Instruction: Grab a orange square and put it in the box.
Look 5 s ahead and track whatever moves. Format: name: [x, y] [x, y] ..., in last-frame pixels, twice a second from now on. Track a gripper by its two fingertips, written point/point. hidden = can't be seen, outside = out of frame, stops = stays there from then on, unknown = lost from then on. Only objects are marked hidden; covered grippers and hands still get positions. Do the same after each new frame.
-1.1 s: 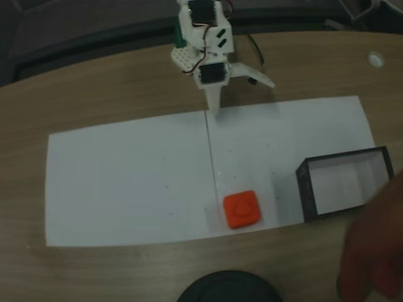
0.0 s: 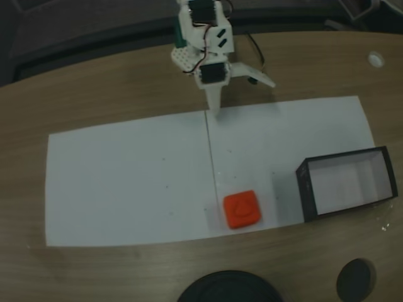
orange square block: [242, 209] [242, 209] [242, 209] [242, 209] [242, 209] [241, 208] [240, 206] [275, 189] [352, 126] [374, 135] [355, 165]
gripper: [217, 124]/[217, 124] [217, 124]/[217, 124] [219, 126]/[219, 126] [260, 108]/[254, 109] [253, 163]/[245, 139] [257, 197]/[250, 168] [244, 214]/[239, 187] [260, 205]/[256, 190] [372, 115]/[357, 111] [393, 139]/[380, 135] [375, 168]/[363, 162]

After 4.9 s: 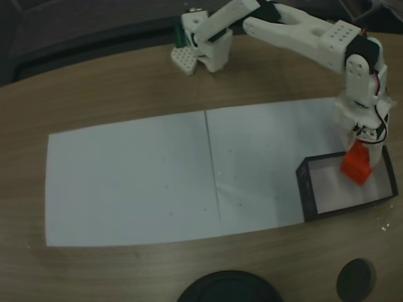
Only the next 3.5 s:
orange square block: [358, 163] [344, 173] [331, 183] [328, 185] stops
gripper: [375, 168]/[363, 161] [353, 184]/[333, 165] [270, 142]/[270, 141] outside outside outside [217, 45]/[217, 45] [221, 121]/[221, 121]

